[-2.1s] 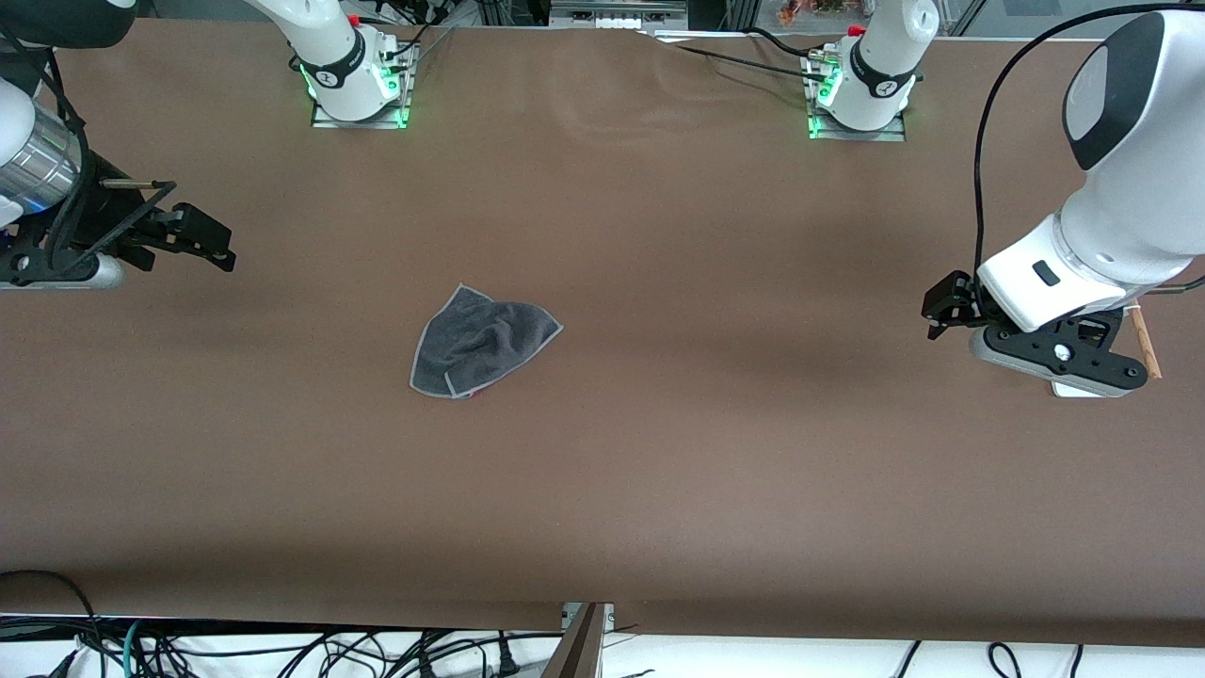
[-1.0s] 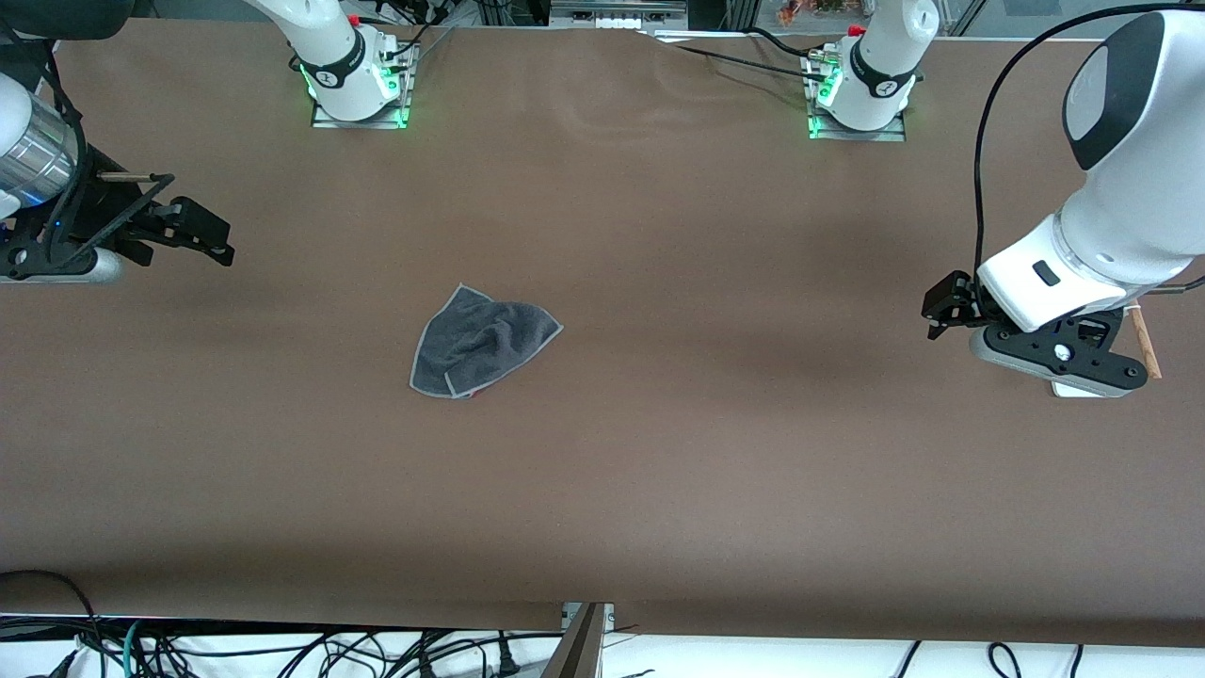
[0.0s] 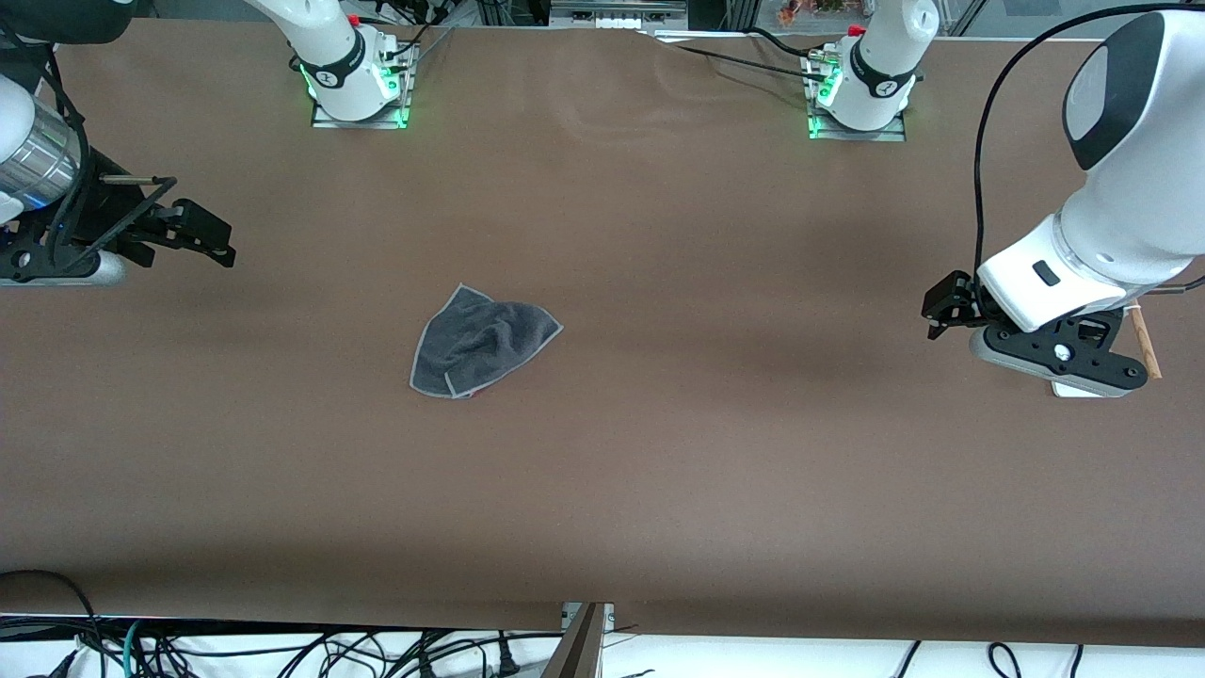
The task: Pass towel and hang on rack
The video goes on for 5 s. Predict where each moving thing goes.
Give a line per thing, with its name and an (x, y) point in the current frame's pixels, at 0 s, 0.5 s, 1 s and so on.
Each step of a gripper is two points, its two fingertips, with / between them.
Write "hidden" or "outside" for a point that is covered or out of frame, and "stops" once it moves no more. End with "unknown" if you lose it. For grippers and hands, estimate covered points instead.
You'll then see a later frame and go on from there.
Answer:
robot's left gripper: (934, 331)/(1014, 355) (934, 331)/(1014, 355) (934, 331)/(1014, 355) (934, 331)/(1014, 355) (934, 331)/(1014, 355) (935, 317)/(1013, 340) (946, 293)/(1022, 311) stops
robot's right gripper: (155, 260)/(229, 260) (155, 260)/(229, 260) (154, 260)/(228, 260) (156, 261)/(230, 261) (156, 261)/(230, 261) (156, 261)/(230, 261) (156, 261)/(230, 262) (233, 293)/(301, 291) (353, 377)/(410, 366) (383, 406)/(432, 391) (391, 397)/(430, 385)

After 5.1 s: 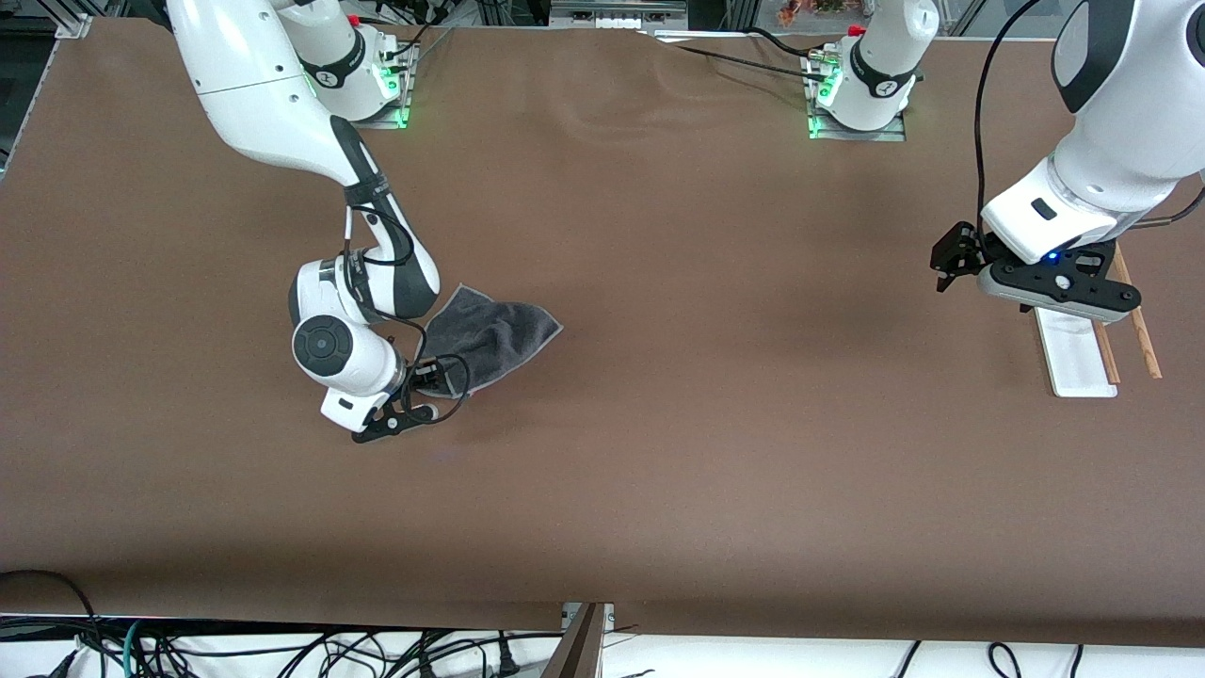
grey towel: (482, 343) (482, 343) (482, 343) (508, 349) (534, 356) (568, 357) (631, 334) (698, 307) (720, 295) stops
robot's left gripper: (942, 285)/(1018, 303) (942, 285)/(1018, 303) (942, 285)/(1018, 303) (942, 285)/(1018, 303) (941, 285)/(1017, 303) (941, 285)/(1017, 303) (941, 285)/(1017, 303) (899, 283)/(964, 303) (839, 275)/(887, 313) (789, 285)/(814, 336) (775, 294)/(791, 348)
robot's right gripper: (393, 395)/(431, 383) (402, 391)/(426, 383) (415, 387)/(416, 387) (414, 385)/(415, 385) (476, 352)/(478, 352) (574, 304)/(575, 304) (649, 273)/(650, 273) (715, 249)/(716, 250) (745, 237)/(746, 238) stops

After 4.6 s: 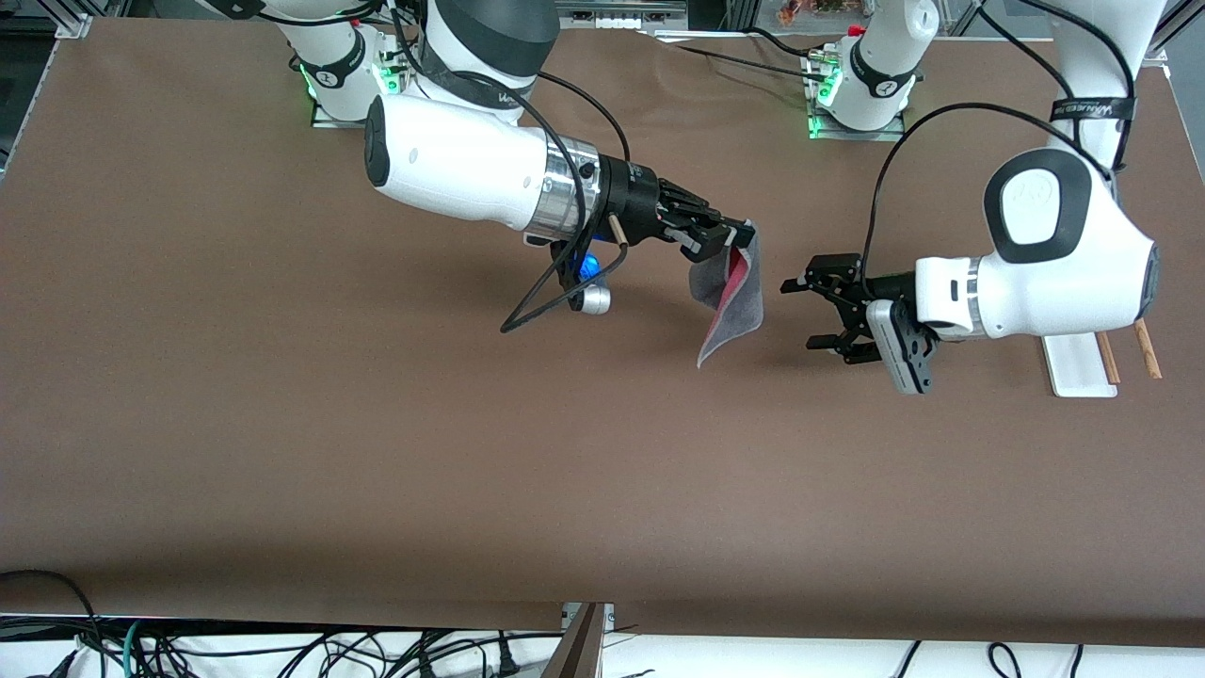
grey towel: (729, 294) (721, 296) (728, 294) (721, 296) (724, 294) (724, 299) (736, 321) (784, 349) (916, 365) (1054, 357) (1118, 328)
robot's left gripper: (784, 288)/(808, 339) (771, 297)/(785, 351) (761, 304)/(762, 360) (741, 291)/(731, 342) (728, 308)/(726, 316) (729, 312)/(729, 313) (735, 313)/(734, 314) (793, 316)/(793, 317) (941, 334)/(941, 335) (1102, 330)/(1103, 331) (1190, 288)/(1191, 289)
robot's right gripper: (749, 236)/(750, 237) (749, 236)/(750, 237) (749, 236)/(750, 237) (749, 236)/(750, 237) (749, 237)/(750, 237) (741, 234)/(752, 247) (643, 266)/(675, 311) (473, 323)/(518, 348) (287, 327)/(347, 327) (192, 272)/(263, 272) (207, 267)/(279, 264)

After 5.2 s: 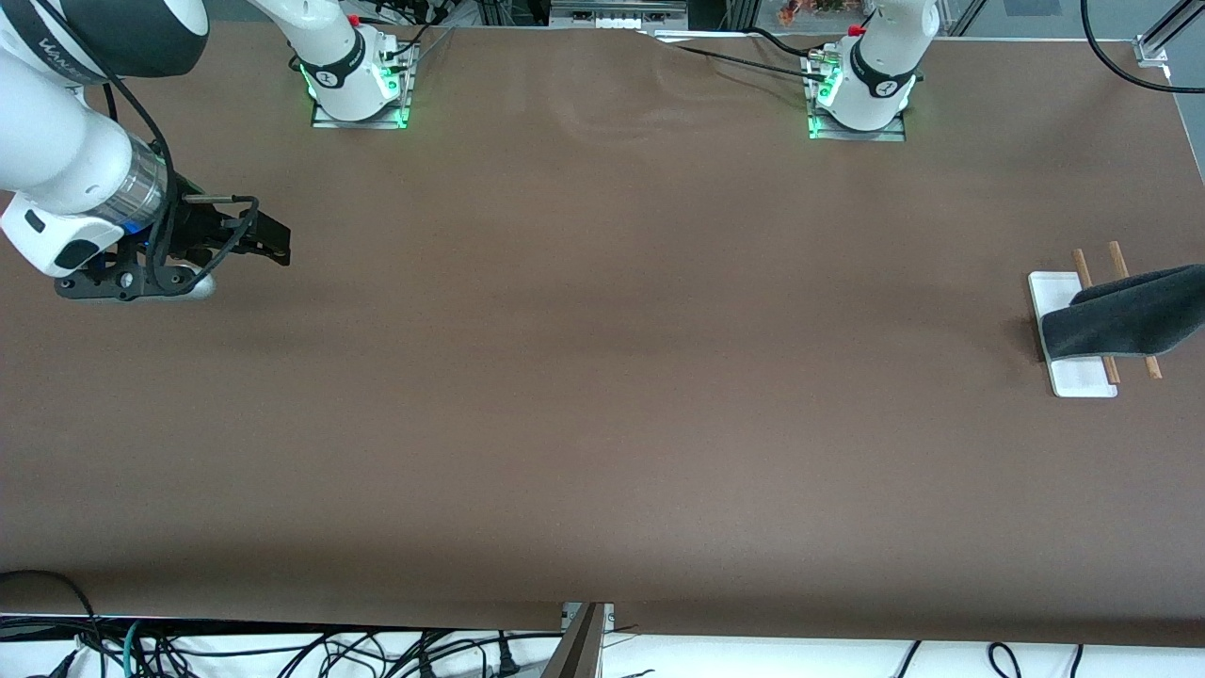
grey towel: (1133, 313) (1131, 318) (1122, 319) (1098, 326) stops
robot's left gripper: outside outside outside outside outside (1116, 287)/(1169, 335) (973, 293)/(1033, 331) (923, 262)/(996, 270) (972, 258)/(1043, 257) (956, 255)/(1028, 255) unknown

